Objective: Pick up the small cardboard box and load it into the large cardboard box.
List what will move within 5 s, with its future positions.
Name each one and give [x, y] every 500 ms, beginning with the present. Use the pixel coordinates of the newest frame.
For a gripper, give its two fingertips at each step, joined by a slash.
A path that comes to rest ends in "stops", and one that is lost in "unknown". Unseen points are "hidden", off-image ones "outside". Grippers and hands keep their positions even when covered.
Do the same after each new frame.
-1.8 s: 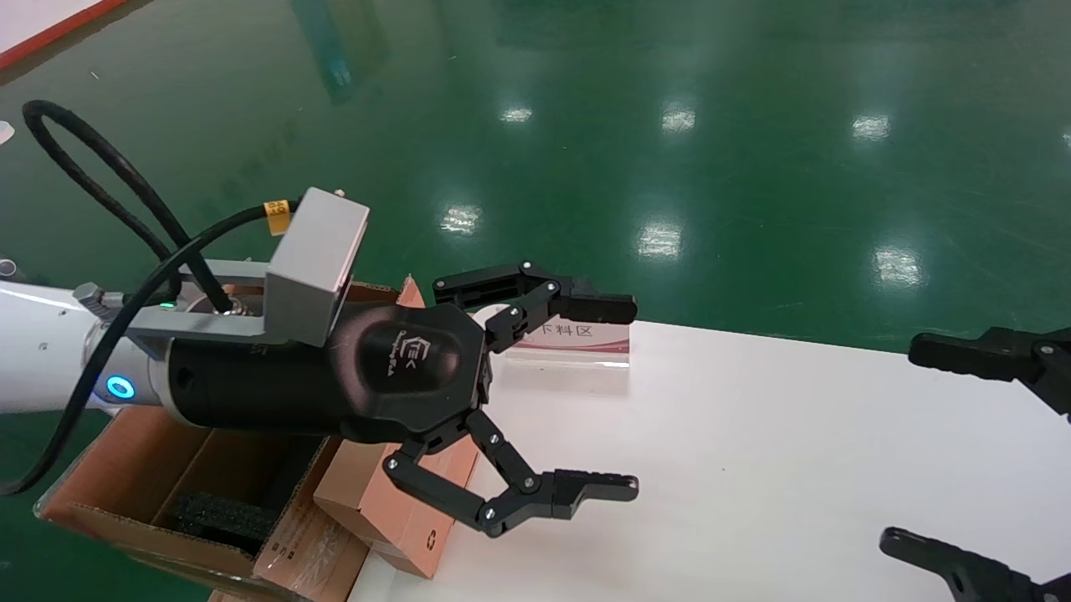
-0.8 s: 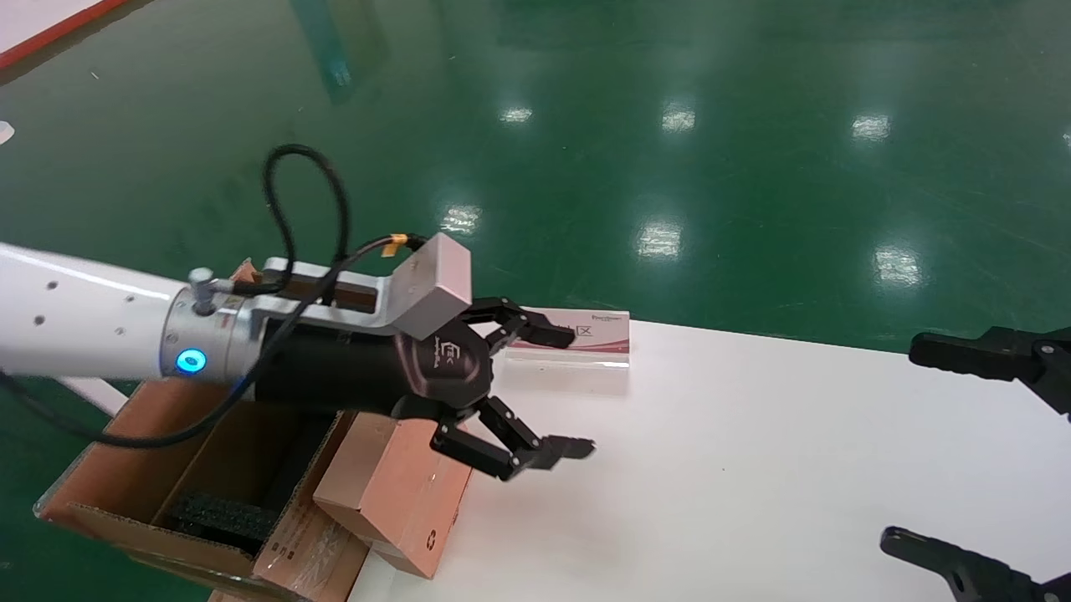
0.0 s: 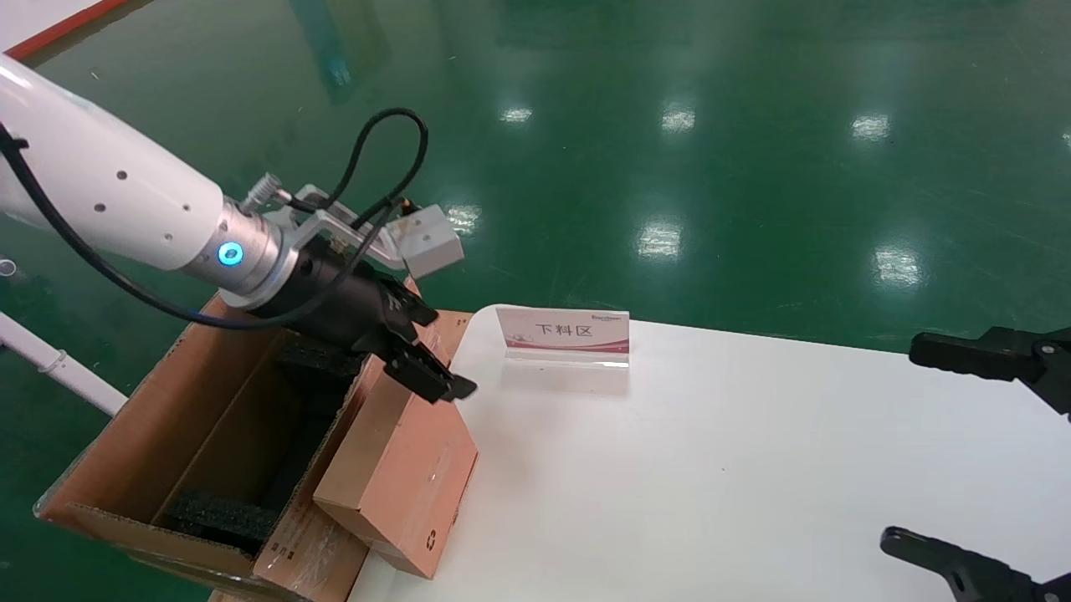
small cardboard box: [398, 463] [398, 463] [398, 463] [398, 463] [397, 464] [396, 466] [398, 442] [414, 320] [430, 197] [318, 246] [206, 295]
robot's left gripper: [482, 392]/[459, 329] [446, 403]/[419, 343] [426, 438]/[400, 377] [415, 457]/[389, 396] [414, 460]/[388, 399] [414, 456]/[391, 402] [413, 448]/[398, 413] [443, 380]/[432, 361] [415, 193]/[402, 176] [286, 166]/[272, 147] [198, 257]/[185, 240]

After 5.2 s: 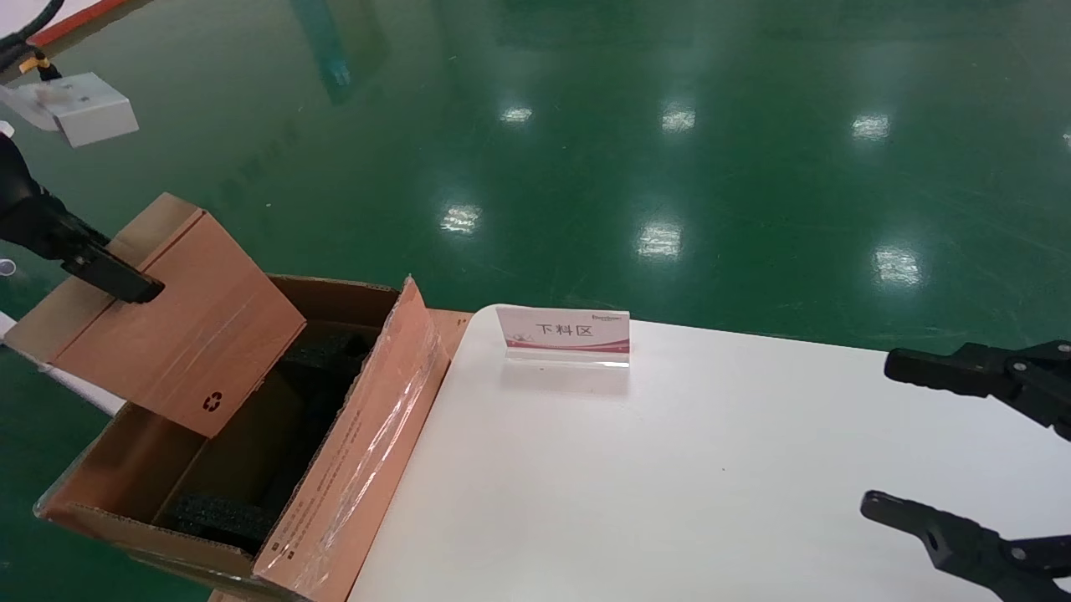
small cardboard box: [161, 314] [184, 366] [194, 395] [176, 393] [172, 390] [174, 391] [179, 397] [184, 403] [190, 409] [191, 412] [206, 423]
robot's left gripper: [190, 289]/[177, 272] [209, 338]/[195, 324] [216, 363]/[201, 350] [200, 360]/[185, 348] [195, 355]/[180, 343] [195, 357]/[181, 345] [197, 364]/[185, 354] [199, 365]/[187, 355] [202, 372]/[190, 363] [200, 380]/[188, 370] [201, 382]/[183, 367]

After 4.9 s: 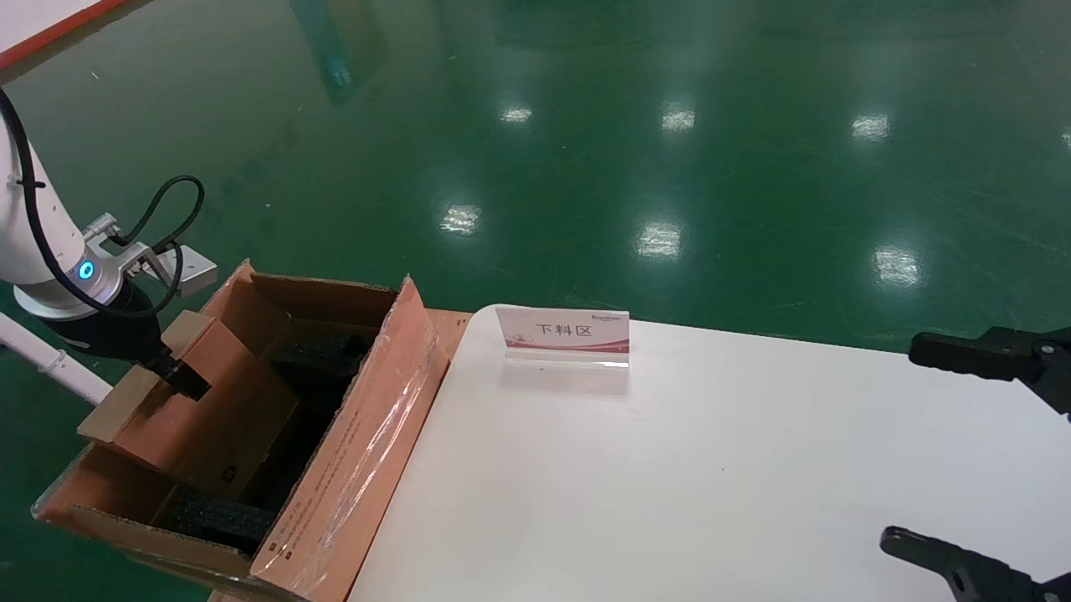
small cardboard box: [189, 413] [271, 463] stops
robot's left gripper: [201, 382]/[184, 368] [221, 372]/[190, 347] [315, 299]/[275, 262] [371, 265]/[331, 220] [449, 298]/[418, 245] [551, 356]/[529, 288] [630, 419]/[618, 321] [654, 481]/[654, 335] [630, 497]/[636, 327] stops

